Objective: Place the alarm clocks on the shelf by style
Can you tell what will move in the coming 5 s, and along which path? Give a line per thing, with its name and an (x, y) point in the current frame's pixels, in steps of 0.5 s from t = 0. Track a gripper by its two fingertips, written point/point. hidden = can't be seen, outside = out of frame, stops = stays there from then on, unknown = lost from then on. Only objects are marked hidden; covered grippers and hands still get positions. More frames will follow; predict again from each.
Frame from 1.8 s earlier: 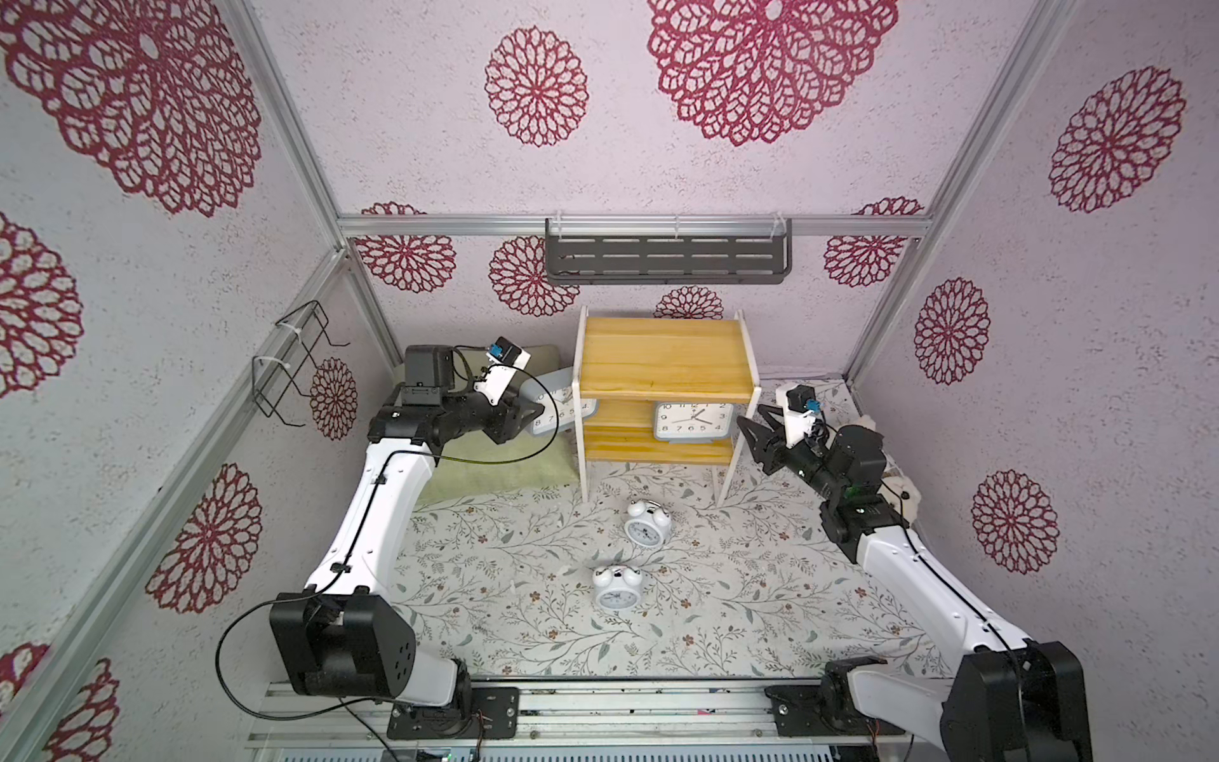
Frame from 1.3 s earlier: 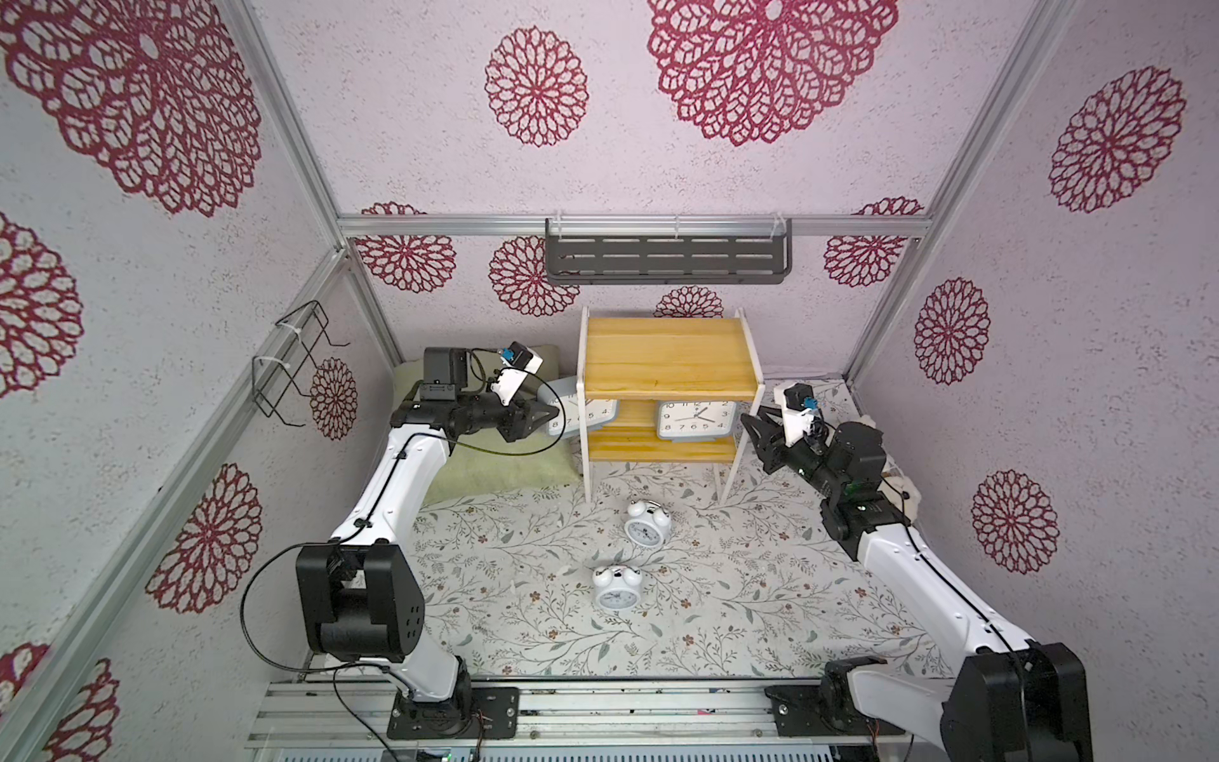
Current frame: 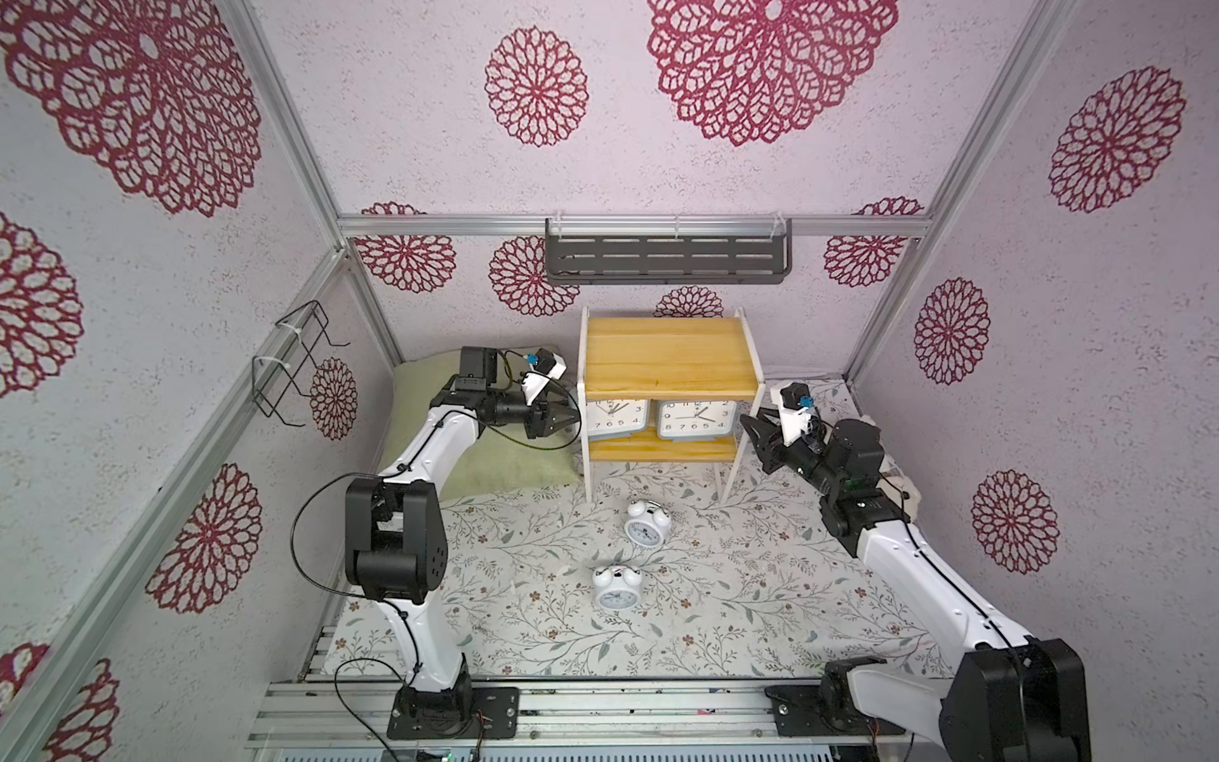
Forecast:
robot's left gripper: (577, 401)/(583, 416) (581, 402)/(586, 418) (583, 406)/(587, 421) (584, 405)/(588, 421) (586, 403)/(591, 422) (588, 406)/(594, 423) (589, 403)/(595, 426) (581, 394)/(592, 424) (553, 408)/(574, 436) (523, 424)/(557, 447) (575, 483)/(600, 512)
robot's right gripper: (743, 417)/(756, 410) (743, 417)/(755, 410) (742, 418)/(755, 410) (742, 418)/(755, 411) (742, 418)/(755, 411) (742, 419)/(755, 411) (742, 419)/(755, 412) (741, 420)/(760, 410) (740, 426)/(775, 408) (752, 462)/(793, 445) (753, 493)/(792, 481)

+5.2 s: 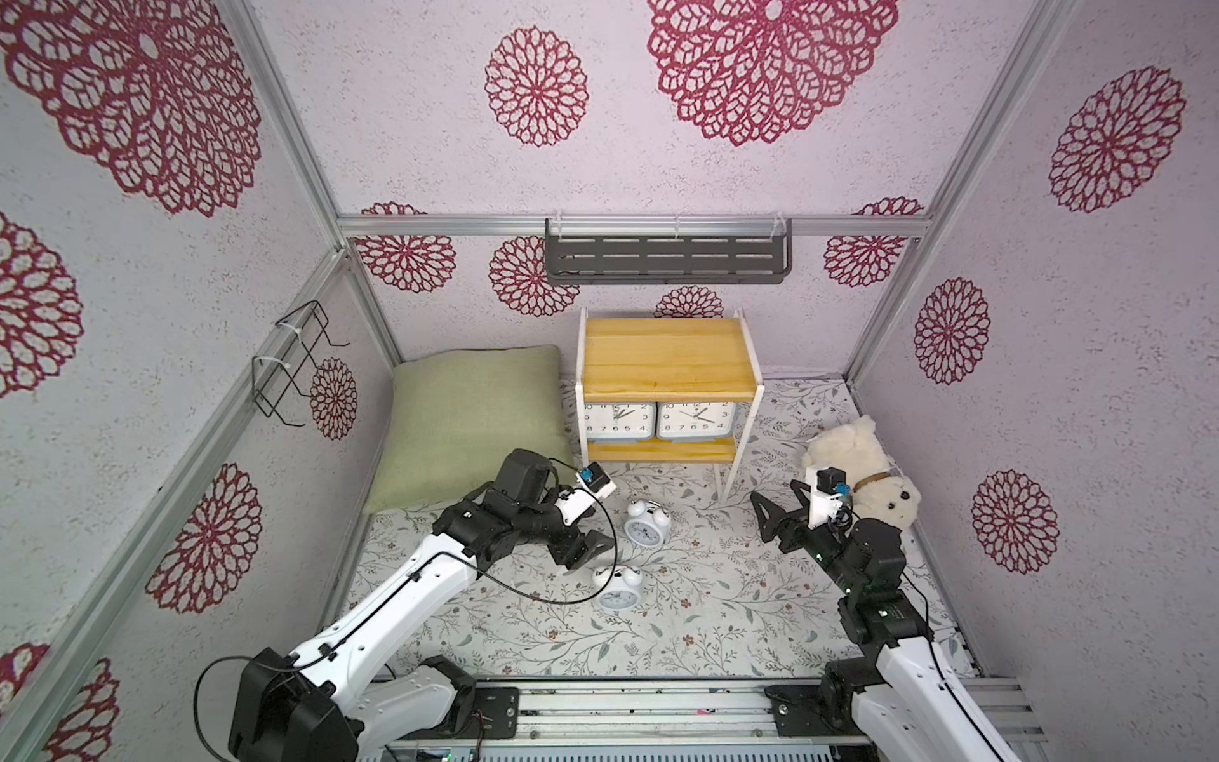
white twin-bell alarm clock: (617, 589) (617, 589) (617, 589) (620, 583) (631, 563) (642, 549) stops
robot's left gripper: (593, 513)/(613, 546) (608, 553)/(618, 580) (613, 562)/(618, 579) (613, 574)/(614, 576) (631, 542)/(631, 544) (639, 534)/(639, 537) (645, 532)/(645, 534) (643, 534)/(643, 536) (643, 533)/(643, 536) (643, 530)/(644, 535) (639, 501)/(646, 533)
robot's right gripper: (753, 494)/(791, 483) (752, 496)/(790, 485) (752, 496)/(791, 485) (746, 500)/(782, 486) (699, 528)/(715, 498) (676, 544)/(684, 514) (657, 542)/(661, 521) (655, 535)/(656, 523) (655, 533)/(657, 521) (656, 528)/(656, 527) (662, 523)/(662, 521)

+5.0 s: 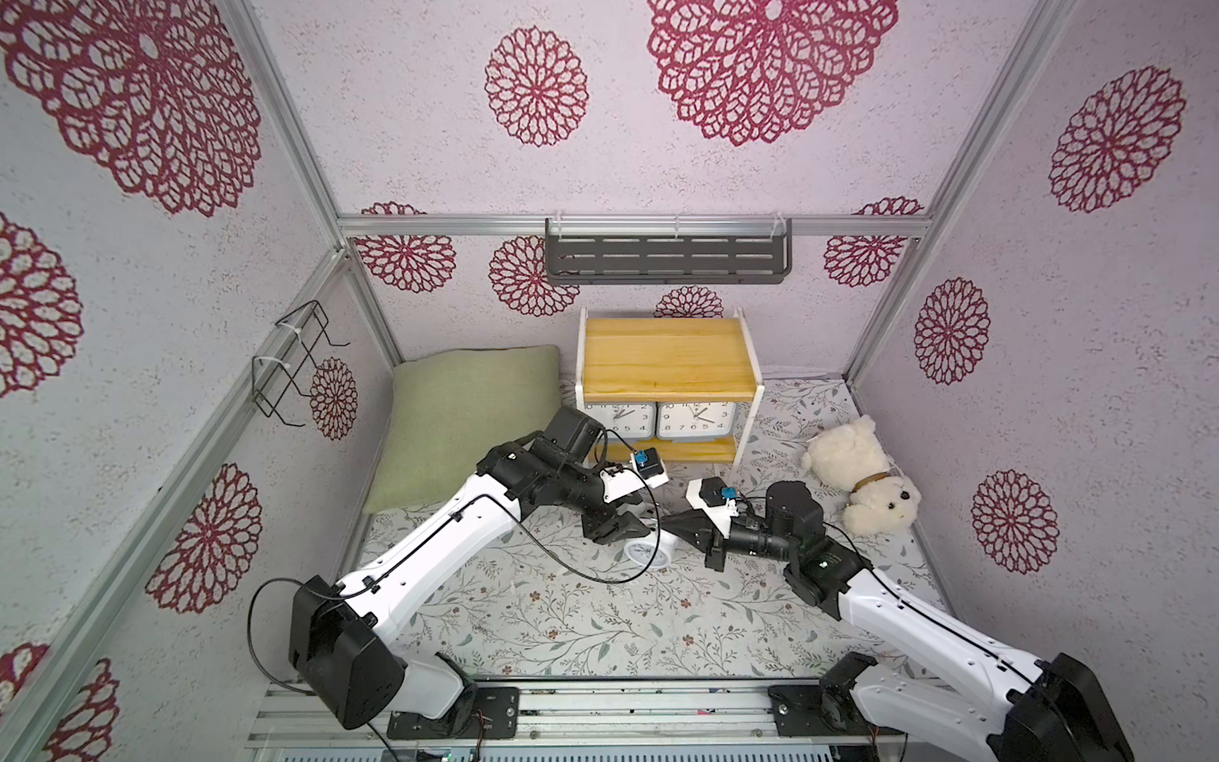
white twin-bell alarm clock: (648, 543) (659, 522) (657, 520) (657, 520) (657, 518) (654, 504) (651, 441) (644, 391) (636, 351) (629, 343) (629, 343)
robot's left gripper: (639, 501)/(646, 533) (618, 481)/(631, 528) (632, 489)/(637, 538) (637, 494)/(639, 531) (639, 511)/(639, 527) (634, 502)/(636, 526) (626, 443)/(637, 467) (622, 384)/(638, 401) (611, 354)/(628, 368) (605, 348)/(622, 359) (605, 347)/(621, 358)
robot's right gripper: (662, 523)/(662, 521) (678, 501)/(678, 499) (677, 498)/(677, 496) (676, 497)/(676, 495) (676, 495)/(676, 493) (676, 494)/(681, 460) (727, 445)/(757, 420) (753, 435)/(782, 423) (749, 423)/(772, 412) (747, 418)/(764, 410) (744, 418)/(753, 413)

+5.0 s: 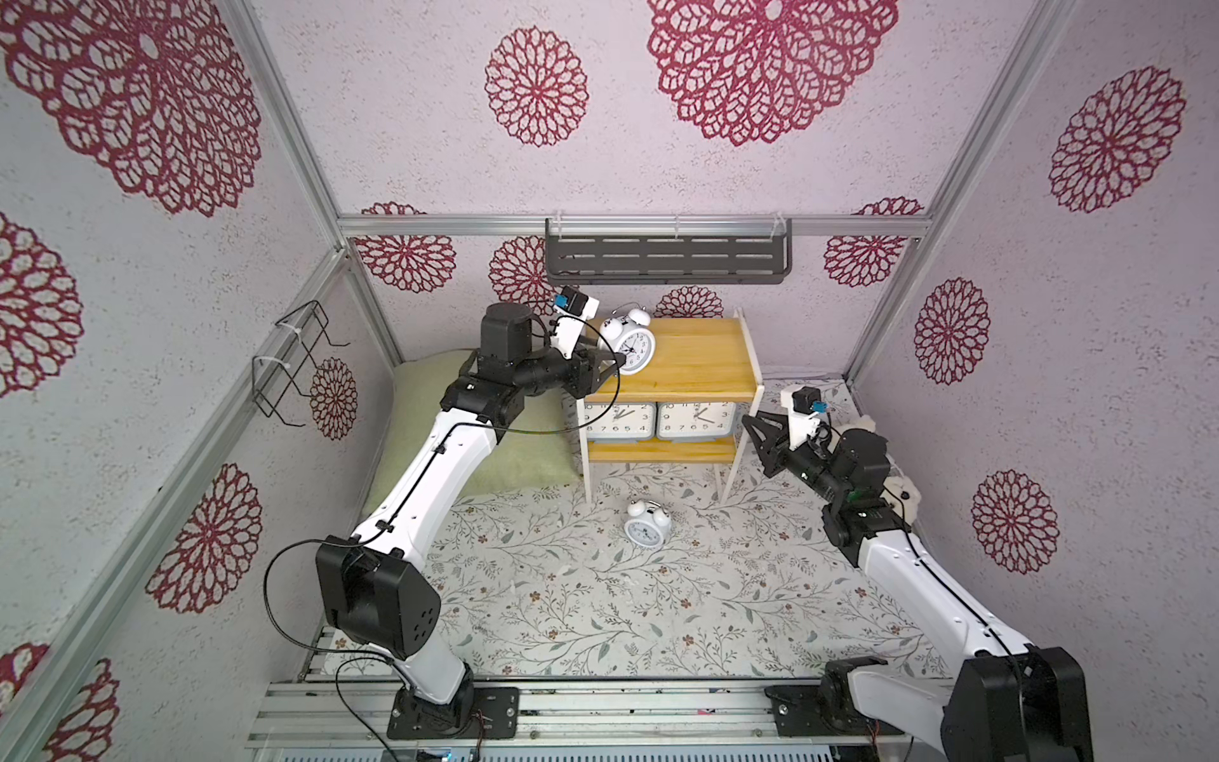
robot's left gripper: (605, 347)/(621, 358) (604, 345)/(620, 356) (599, 340)/(626, 359) (592, 336)/(622, 358) (578, 329)/(612, 352) (569, 328)/(605, 350) (569, 334)/(605, 359) (541, 365)/(583, 393) (528, 433)/(569, 456) (528, 456)/(568, 476) (531, 457)/(570, 476)
robot's right gripper: (744, 418)/(753, 413) (744, 417)/(749, 414) (744, 418)/(749, 415) (744, 418)/(749, 415) (744, 418)/(748, 415) (744, 418)/(748, 415) (743, 419)/(750, 414) (743, 429)/(773, 412) (736, 484)/(764, 467) (691, 520)/(711, 502) (666, 511)/(679, 498)

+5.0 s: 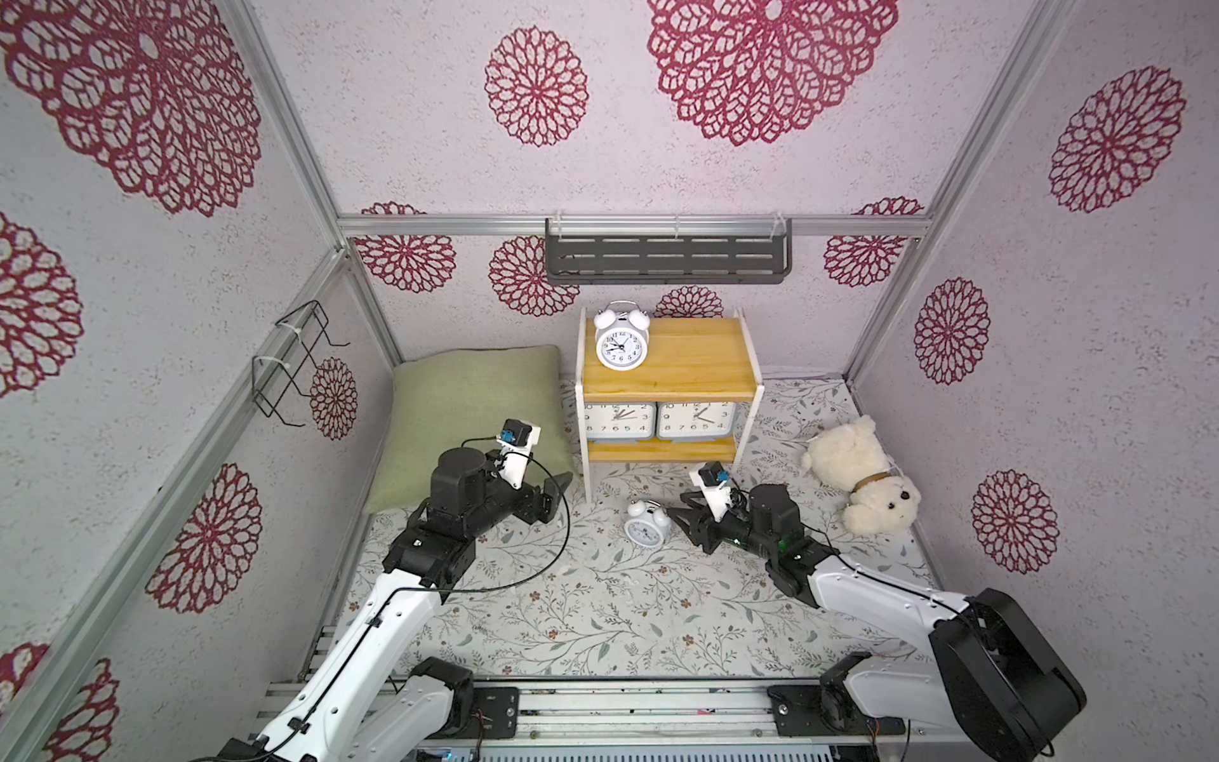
robot's left gripper: (531, 457)/(570, 476) (531, 457)/(570, 477) (533, 458)/(571, 477) (563, 466)/(593, 491) (620, 482)/(631, 509) (643, 507)/(646, 528) (653, 518)/(654, 533) (653, 529)/(654, 531) (648, 512)/(648, 515) (651, 515)/(651, 518) (651, 501)/(653, 522)
robot's right gripper: (667, 512)/(681, 498) (655, 509)/(664, 499) (653, 510)/(656, 507) (655, 513)/(656, 512) (661, 524)/(662, 523) (662, 531)/(663, 529) (661, 532)/(662, 530) (658, 537)/(667, 515) (665, 544)/(679, 507) (665, 550)/(673, 517) (666, 547)/(672, 523)

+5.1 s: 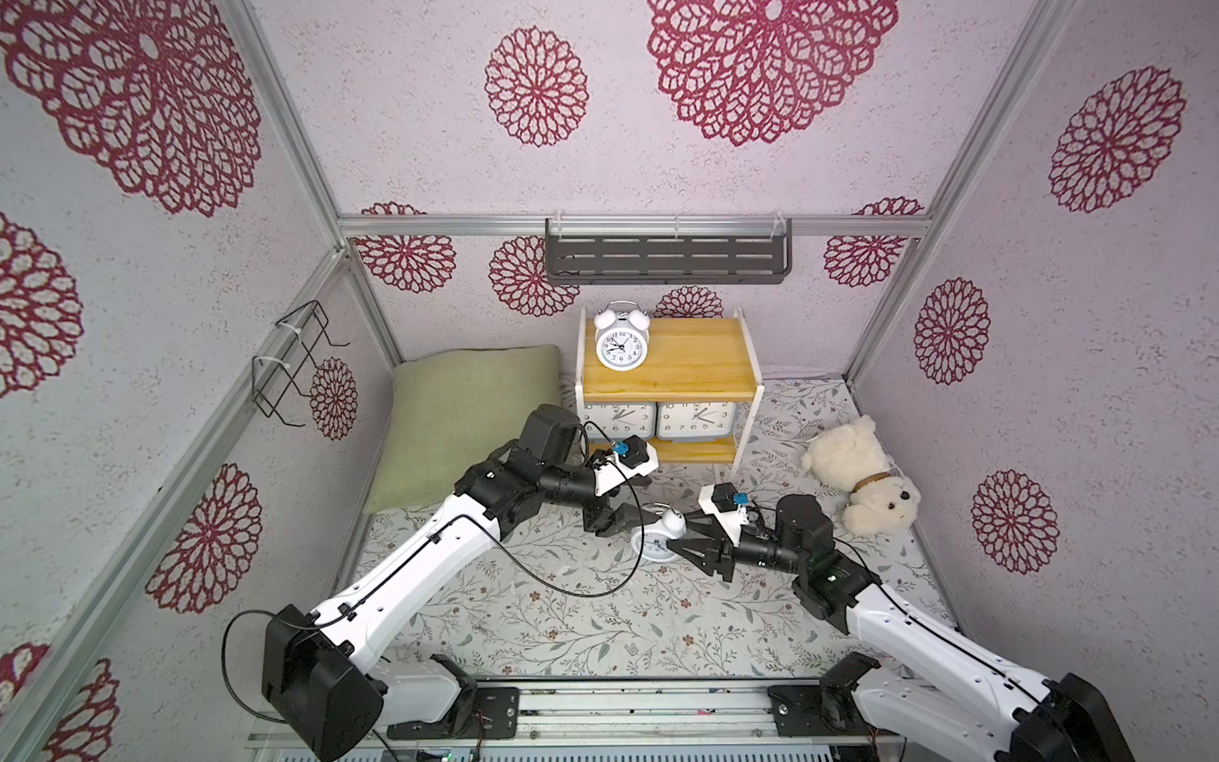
white twin-bell alarm clock: (659, 537) (689, 499) (703, 451) (707, 397) (706, 364) (703, 351) stops
robot's left gripper: (649, 482)/(655, 519) (584, 434)/(614, 467) (555, 418)/(587, 438) (569, 412)/(587, 425) stops
robot's right gripper: (668, 543)/(675, 520) (698, 511)/(711, 492) (714, 457)/(729, 441) (713, 410)/(730, 395) (712, 373)/(731, 363) (705, 358)/(725, 348) (707, 351)/(726, 342) (706, 350)/(726, 340) (701, 352)/(734, 336) (715, 354)/(753, 337) (719, 357)/(759, 340)

